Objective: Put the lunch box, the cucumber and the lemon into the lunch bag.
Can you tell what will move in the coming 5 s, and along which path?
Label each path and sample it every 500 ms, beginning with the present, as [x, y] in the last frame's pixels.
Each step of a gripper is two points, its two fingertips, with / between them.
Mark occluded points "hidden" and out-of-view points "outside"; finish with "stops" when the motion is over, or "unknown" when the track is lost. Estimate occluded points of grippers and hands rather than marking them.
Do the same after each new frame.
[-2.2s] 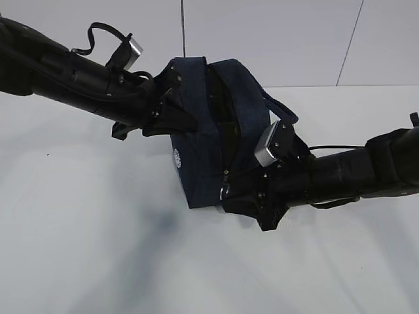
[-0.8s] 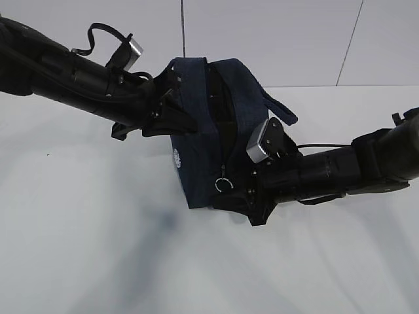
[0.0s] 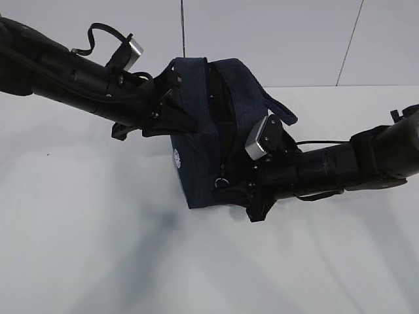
robot's right gripper: [208, 196]/[213, 186] [211, 193]/[216, 183] [211, 193]/[217, 183] [211, 193]/[217, 183] [215, 187]/[215, 187] [215, 187]/[215, 187] [217, 186]/[217, 186] [223, 190]/[223, 190] [226, 183]/[226, 183] [227, 170]/[227, 170] [228, 157]/[228, 157]

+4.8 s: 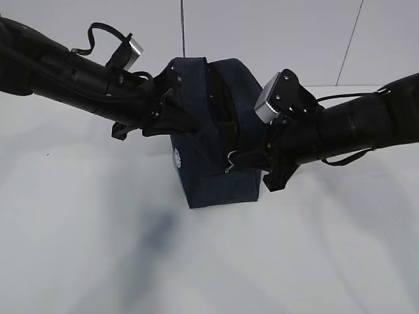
robot's left gripper: [201, 131]/[201, 131] [201, 131]/[201, 131] [200, 130]/[200, 130] [202, 126]/[202, 126] [202, 125]/[202, 125] [202, 124]/[202, 124] [197, 125]/[208, 116] [197, 132]/[213, 119] [199, 145]/[218, 135] [202, 131]/[217, 122] [207, 139]/[219, 133]
robot's right gripper: [228, 161]/[228, 161] [226, 145]/[226, 145] [225, 121]/[225, 121] [219, 84]/[219, 84] [219, 86]/[219, 86] [215, 96]/[215, 96] [215, 100]/[215, 100] stops

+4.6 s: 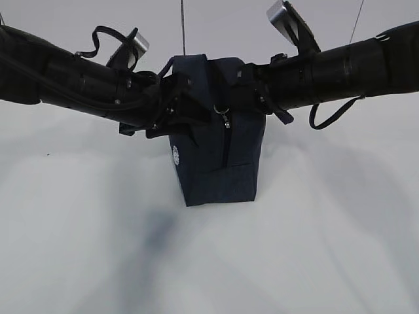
navy lunch bag: [217, 129] [217, 129] [217, 129] [217, 129] [218, 131] [220, 133] [219, 134] [208, 130] [198, 127] [188, 123] [185, 122]
robot's left gripper: [204, 130]/[217, 122] [207, 139]/[219, 133] [212, 141]/[214, 141] [213, 141]/[213, 141] [212, 143]/[212, 143] [208, 155]/[208, 155] [205, 161]/[205, 161] [203, 161]/[203, 161] [171, 137]/[171, 137] [133, 108]/[133, 108] [131, 106]/[131, 106]
robot's right gripper: [213, 101]/[213, 101] [213, 101]/[213, 101] [213, 101]/[213, 102] [215, 83]/[215, 83] [218, 57]/[218, 57] [210, 43]/[210, 43] [223, 45]/[224, 45] [230, 64]/[230, 64] [241, 64]/[241, 64] [249, 65]/[249, 65] [249, 78]/[249, 78]

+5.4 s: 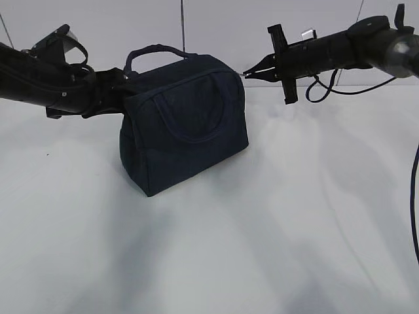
navy lunch bag: [183, 121] [183, 122] [182, 123] [183, 122] [185, 123] [188, 125] [186, 126] [175, 125] [171, 124] stops
robot's left gripper: [130, 105]/[130, 105] [130, 104]/[130, 104] [130, 104]/[130, 104] [132, 106]/[132, 106] [144, 117]/[144, 117] [146, 119]/[146, 119] [143, 120]/[143, 120] [115, 110]/[117, 112] [77, 44]/[83, 56] outside outside
robot's right gripper: [245, 76]/[245, 76] [244, 100]/[244, 101] [247, 103]/[247, 103] [250, 67]/[255, 70] [272, 53]/[280, 52] [291, 42]/[300, 41] [300, 50]/[310, 50] outside outside outside outside

